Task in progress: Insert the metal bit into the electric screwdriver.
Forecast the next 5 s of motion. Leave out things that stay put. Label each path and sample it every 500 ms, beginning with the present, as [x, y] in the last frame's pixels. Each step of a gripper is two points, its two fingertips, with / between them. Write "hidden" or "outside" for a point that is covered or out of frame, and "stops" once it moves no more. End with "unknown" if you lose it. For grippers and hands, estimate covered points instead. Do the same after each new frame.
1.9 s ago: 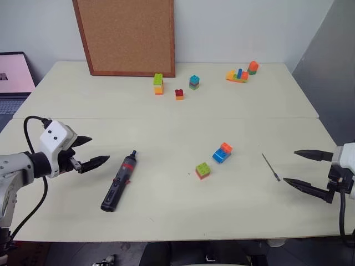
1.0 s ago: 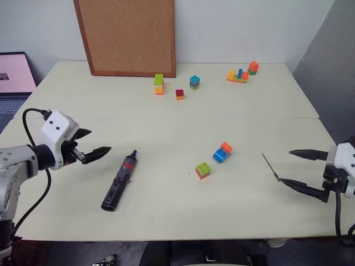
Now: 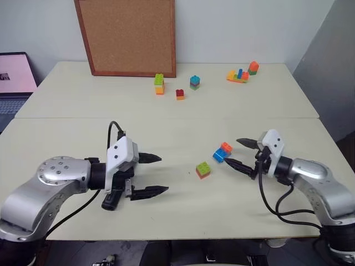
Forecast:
blue and orange toy block: [222, 153] [221, 152] [222, 151] [279, 142] [298, 142] stops
green and red toy block: [203, 171] [202, 170] [201, 170] [201, 170] [200, 170] [198, 170] [199, 170] [200, 170] [208, 160] [242, 157] [278, 162]
left gripper: [162, 159]/[169, 188] [173, 158]/[179, 188] [178, 158]/[184, 188] [196, 150]/[201, 184] [202, 147]/[206, 181] [177, 150]/[181, 180] [166, 161]/[169, 192] [166, 164]/[169, 196] [172, 161]/[175, 194] [184, 152]/[188, 185] [190, 150]/[195, 180]
right gripper: [236, 140]/[224, 158] [231, 140]/[222, 152] [228, 142]/[223, 148] [285, 137]/[280, 141] [305, 139]/[300, 142] [305, 120]/[282, 134] [231, 148]/[218, 169] [205, 160]/[195, 177] [210, 155]/[202, 163] [246, 153]/[235, 158] [282, 159]/[267, 159]

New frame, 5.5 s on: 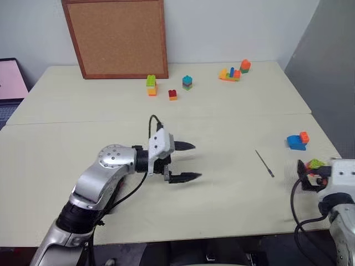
black electric screwdriver: [113, 185] [114, 184] [116, 183] [117, 181] [119, 180] [120, 180] [131, 174] [158, 159] [185, 144] [191, 140] [187, 142]
blue and orange toy block: [298, 141] [300, 143] [302, 144] [303, 144] [305, 145] [306, 145] [305, 145] [305, 145] [304, 144] hidden hidden
left gripper: [195, 147]/[202, 175] [146, 135]/[164, 152] [116, 140]/[142, 151] [118, 148]/[144, 159] [121, 152]/[146, 161] [124, 155]/[142, 160] [136, 151]/[149, 155] [163, 137]/[174, 142] [190, 123]/[200, 129] [192, 120]/[203, 128] [185, 124]/[197, 132]
right gripper: [319, 165]/[300, 160] [263, 148]/[245, 168] [226, 152]/[221, 181] [224, 154]/[220, 184] [222, 155]/[218, 185] [221, 155]/[218, 186] [224, 152]/[219, 182] [231, 144]/[223, 175] [237, 137]/[227, 167] [239, 133]/[228, 163] [243, 132]/[232, 162]

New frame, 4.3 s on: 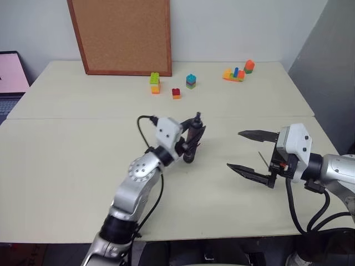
black electric screwdriver: [193, 139] [189, 142] [194, 137] [208, 132] [213, 136] [213, 137] [211, 132] [208, 125] [203, 140] [205, 146] [205, 147]
thin metal bit: [268, 165] [268, 165] [270, 166] [272, 167] [272, 167] [271, 166] [264, 153] [250, 121] [246, 92] [226, 91] [214, 98]
left gripper: [195, 119]/[206, 126] [188, 123]/[200, 130] [193, 119]/[204, 128] [209, 114]/[221, 123] [214, 118]/[226, 128] [214, 119]/[225, 130] [212, 114]/[224, 124] [208, 106]/[221, 115] [204, 121]/[215, 130] [207, 129]/[217, 139] [207, 130]/[217, 141]
right gripper: [238, 133]/[226, 163] [242, 132]/[230, 162] [262, 137]/[248, 160] [288, 152]/[268, 164] [281, 163]/[267, 170] [274, 163]/[269, 166] [265, 150]/[261, 152] [250, 121]/[247, 123] [245, 92]/[243, 95] [227, 92]/[223, 95] [215, 99]/[211, 102]

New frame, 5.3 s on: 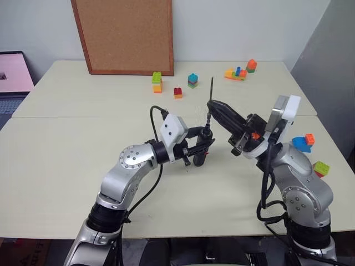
black electric screwdriver: [204, 146] [205, 144] [202, 145] [201, 145] [200, 145] [199, 145] [199, 145] [200, 145] [196, 138] [180, 128] [176, 132]
thin metal bit: [210, 100] [209, 98] [207, 90] [208, 94] [208, 98] [207, 103] [207, 105] [210, 108] [208, 101] [208, 113] [215, 146]
left gripper: [205, 129]/[215, 139] [208, 125]/[219, 136] [204, 127]/[214, 138] [203, 127]/[213, 138] [202, 127]/[212, 138] [201, 127]/[211, 139] [201, 127]/[211, 139] [202, 128]/[212, 139] [200, 121]/[209, 132] [189, 117]/[192, 129] [189, 131]/[184, 143]
right gripper: [211, 100]/[207, 104] [209, 98]/[205, 101] [207, 91]/[204, 94] [208, 95]/[204, 97] [208, 98]/[205, 101] [208, 102]/[205, 105] [207, 105]/[204, 108] [209, 111]/[206, 114] [235, 104]/[220, 116] [250, 116]/[235, 139] [245, 134]/[236, 162]

